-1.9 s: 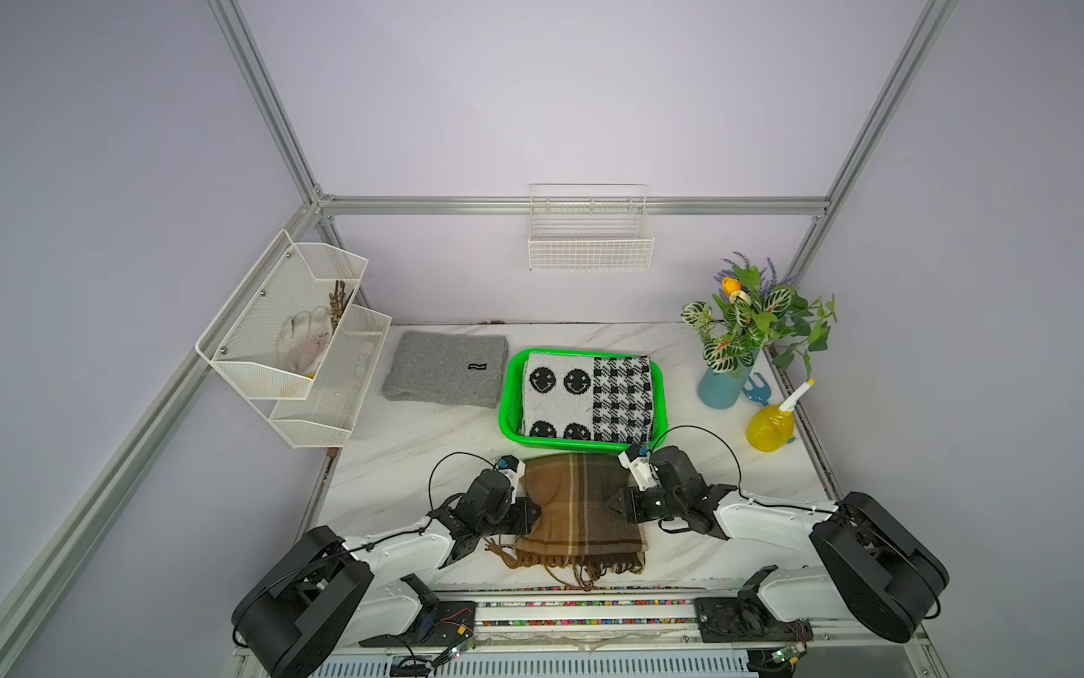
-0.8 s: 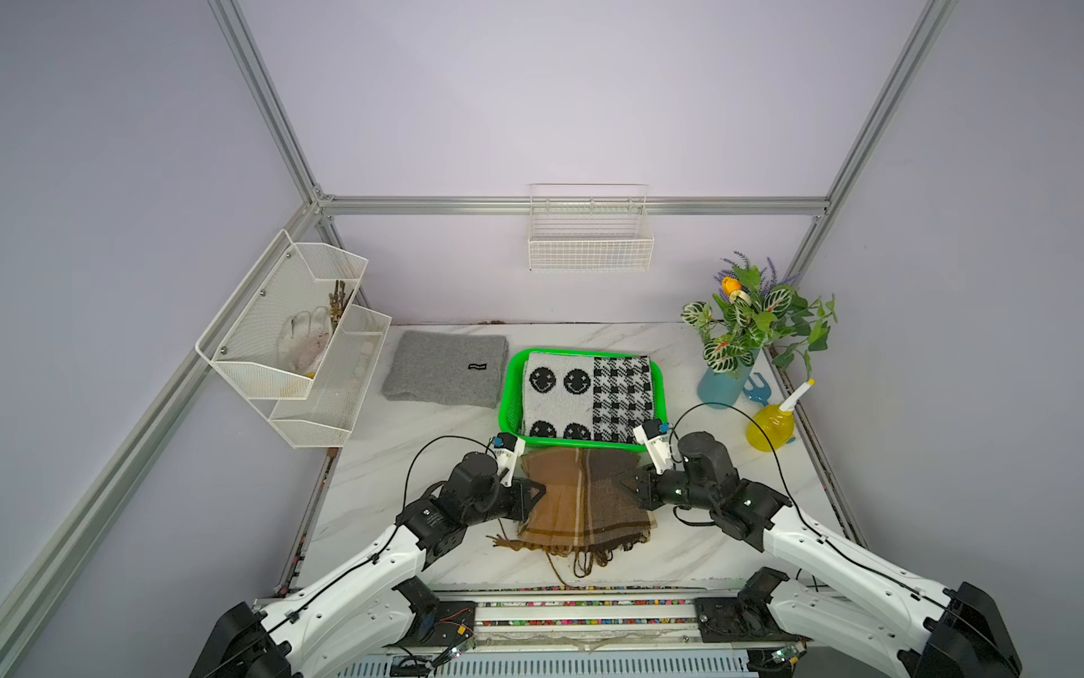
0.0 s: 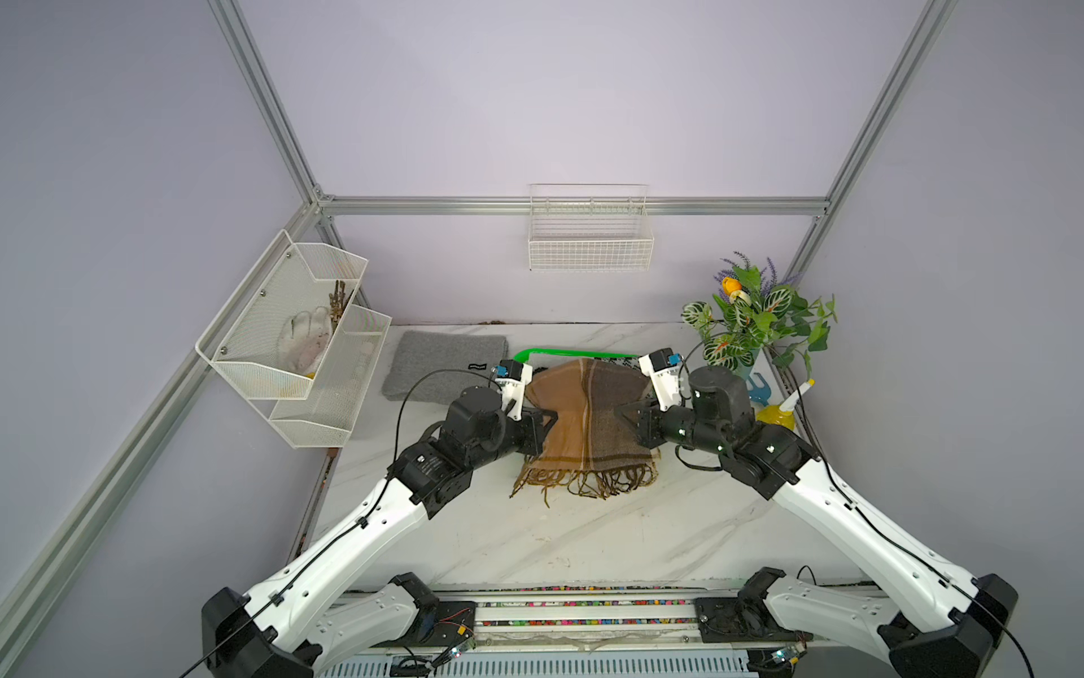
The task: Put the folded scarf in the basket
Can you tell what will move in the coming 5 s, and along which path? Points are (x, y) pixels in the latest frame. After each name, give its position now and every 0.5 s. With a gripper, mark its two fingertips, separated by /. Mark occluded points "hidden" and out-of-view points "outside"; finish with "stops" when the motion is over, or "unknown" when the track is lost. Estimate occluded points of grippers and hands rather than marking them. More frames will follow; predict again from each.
brown plaid scarf: (588, 422) (586, 385) (588, 397) stops
robot's left gripper: (553, 414)/(556, 415) (548, 364)/(550, 364) (552, 380)/(554, 379) (550, 387)/(552, 387) (533, 389)/(545, 386) (510, 352)/(525, 349) (531, 364)/(542, 359) (538, 354)/(546, 350) (539, 357)/(545, 354) (542, 352)/(543, 352) (537, 347)/(537, 347)
robot's right gripper: (616, 410)/(618, 410) (621, 366)/(623, 366) (622, 381)/(624, 381) (623, 388)/(626, 388) (628, 396)/(641, 396) (643, 381)/(658, 380) (615, 391)/(626, 390) (608, 406)/(618, 405) (606, 405)/(617, 404) (618, 419)/(628, 418) (618, 420)/(628, 419)

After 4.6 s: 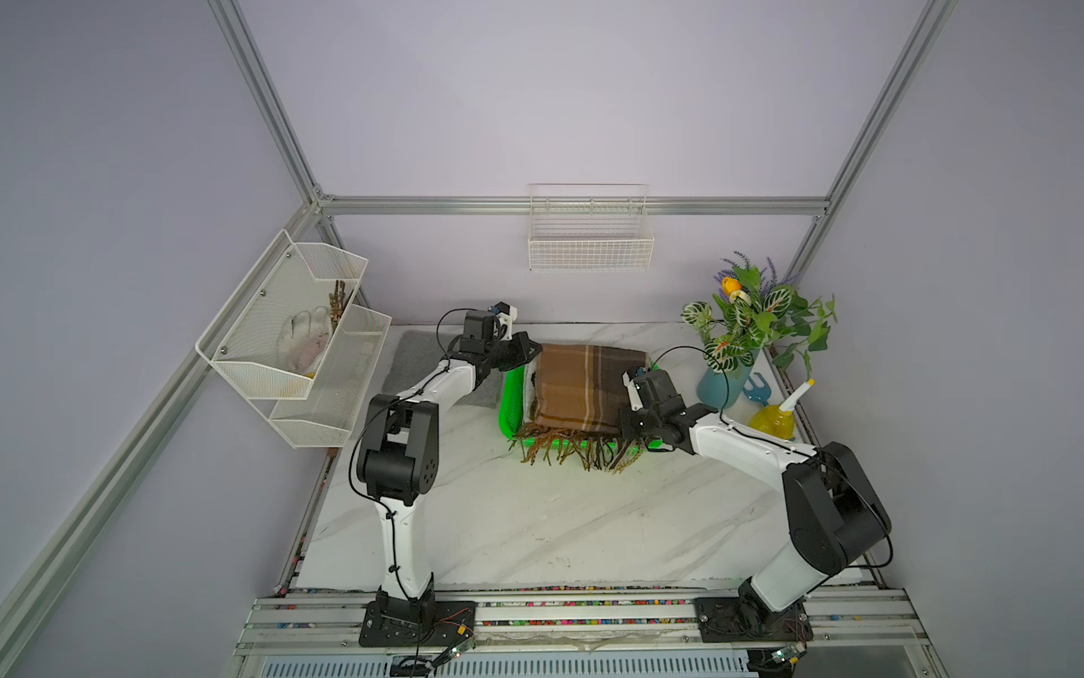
grey folded scarf: (445, 368) (445, 368) (445, 368) (445, 368) (445, 368) (445, 368) (445, 368) (449, 366) (447, 402) (444, 432) (448, 453)
robot's left gripper: (541, 347)/(541, 347) (538, 351)/(538, 350) (521, 346)/(538, 340) (459, 379)/(479, 369) (443, 412)/(463, 395) (443, 423)/(457, 399) (447, 404)/(458, 381) (457, 390)/(458, 389) (455, 429)/(455, 428) (450, 461)/(450, 460) (457, 484)/(458, 483)
robot's right gripper: (618, 420)/(628, 418) (617, 420)/(628, 419) (614, 402)/(627, 400) (617, 410)/(630, 407) (616, 422)/(630, 418) (618, 427)/(631, 423) (622, 426)/(634, 423) (623, 425)/(635, 422) (616, 432)/(627, 428) (581, 468)/(592, 462) (538, 504)/(553, 495)

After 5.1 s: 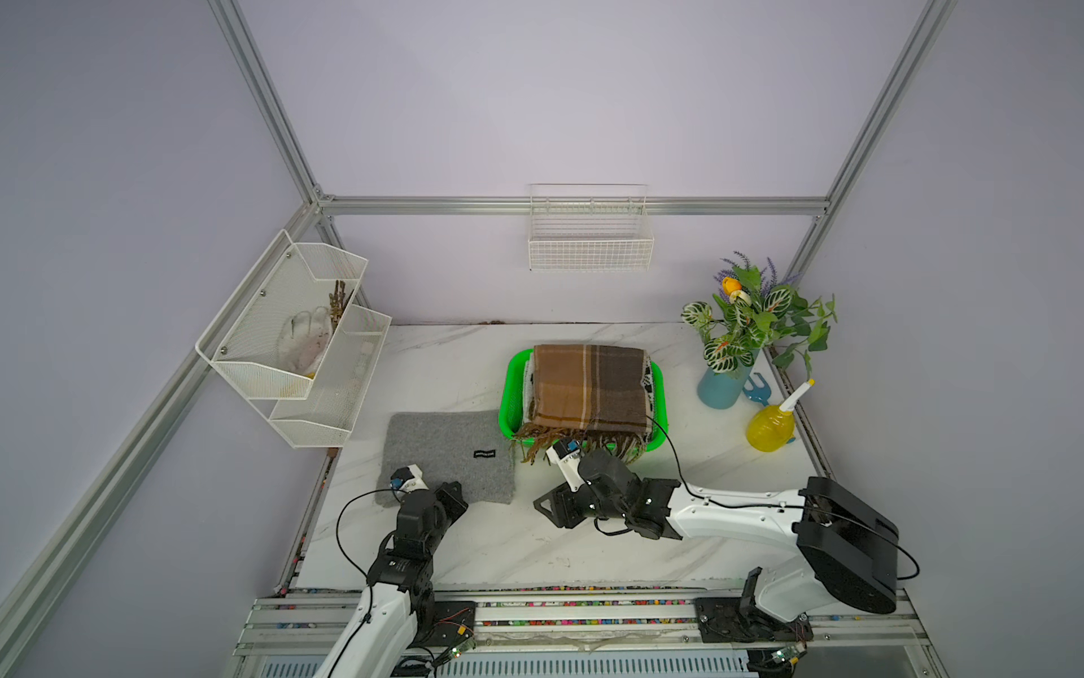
robot's left gripper: (457, 487)/(458, 485) (441, 496)/(470, 471) (444, 488)/(472, 463) (440, 473)/(466, 450) (416, 452)/(455, 430) (380, 455)/(417, 428) (366, 452)/(403, 428) (372, 451)/(409, 428) (378, 454)/(417, 435) (390, 464)/(428, 445) (391, 461)/(429, 442)
robot's right gripper: (534, 505)/(550, 495) (510, 493)/(527, 485) (499, 475)/(516, 471) (499, 467)/(511, 464) (488, 467)/(505, 463) (479, 466)/(491, 462) (479, 468)/(491, 463) (480, 469)/(491, 464) (481, 470)/(492, 465) (477, 464)/(483, 461) (490, 473)/(505, 466)

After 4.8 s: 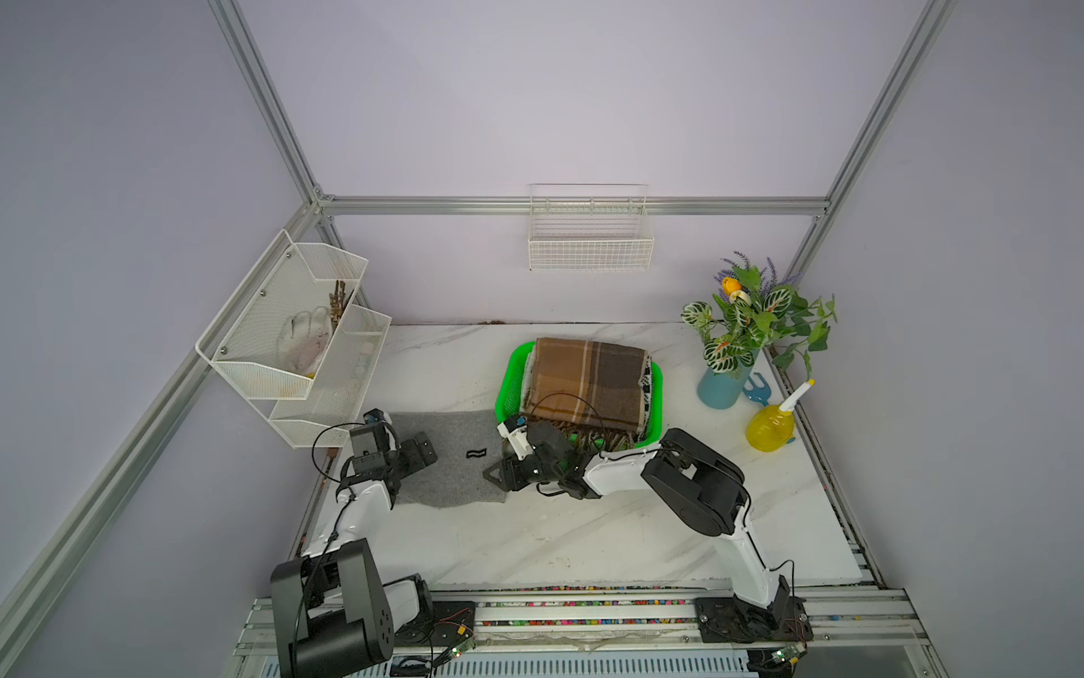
grey folded scarf: (442, 458) (444, 458) (444, 458) (446, 461) (473, 471) (489, 476) (488, 476) (488, 476) (485, 475) (477, 470) (508, 432)
robot's left gripper: (391, 462)/(429, 443) (394, 463)/(430, 445) (401, 458)/(436, 443) (404, 454)/(438, 442) (410, 449)/(446, 438) (430, 437)/(462, 427) (426, 464)/(458, 449) (435, 462)/(461, 448) (460, 453)/(461, 452) (458, 431)/(460, 430) (454, 403)/(456, 403)
robot's right gripper: (485, 474)/(498, 467) (493, 469)/(511, 463) (480, 464)/(499, 459) (486, 468)/(487, 468) (527, 483)/(529, 483) (537, 484)/(539, 483) (534, 487)/(537, 486) (534, 487)/(536, 487) (533, 488)/(535, 487) (521, 497)/(523, 495) (511, 480)/(513, 478)

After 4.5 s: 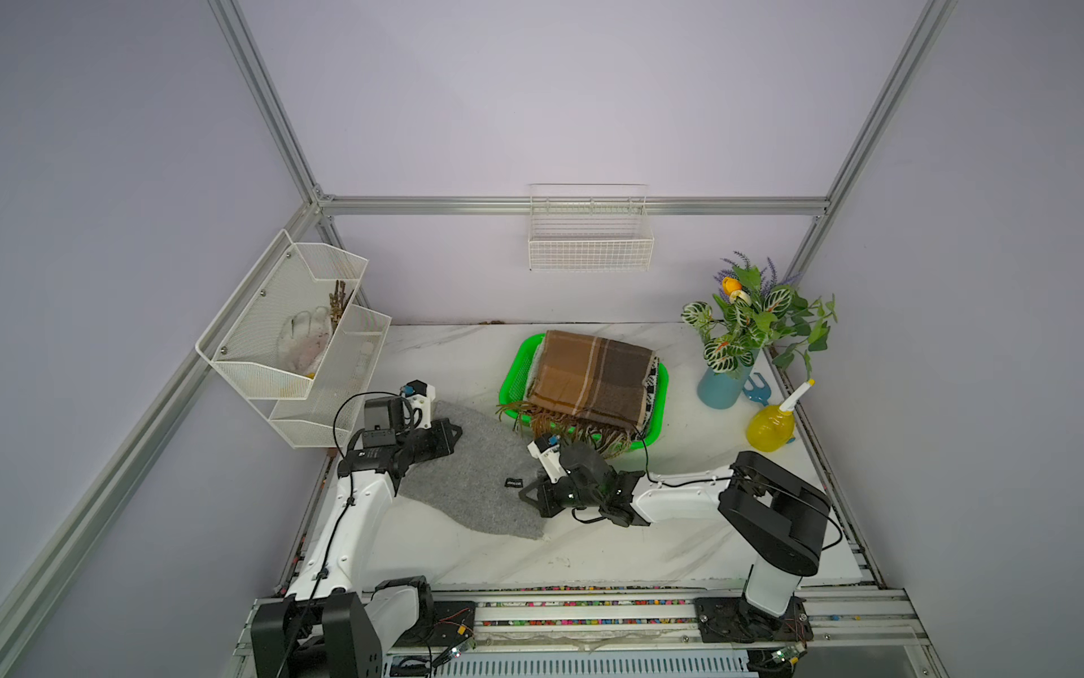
grey folded scarf: (476, 470) (511, 430) (545, 390) (572, 370) (584, 379) stops
robot's left gripper: (459, 431)/(460, 430) (454, 400)/(457, 400) (497, 357)/(499, 357) (544, 326)/(545, 326) (555, 341)/(557, 341) (558, 345)/(560, 345) (545, 349)/(559, 347) (531, 321)/(549, 322) (554, 349)/(566, 349) (522, 357)/(535, 355) (487, 373)/(503, 370)
robot's right gripper: (520, 496)/(522, 495) (513, 477)/(515, 476) (565, 421)/(568, 419) (614, 390)/(617, 390) (630, 396)/(632, 396) (634, 401)/(641, 402) (632, 406)/(648, 407) (645, 396)/(659, 397) (617, 401)/(626, 402) (633, 406)/(643, 406) (666, 421)/(680, 423)

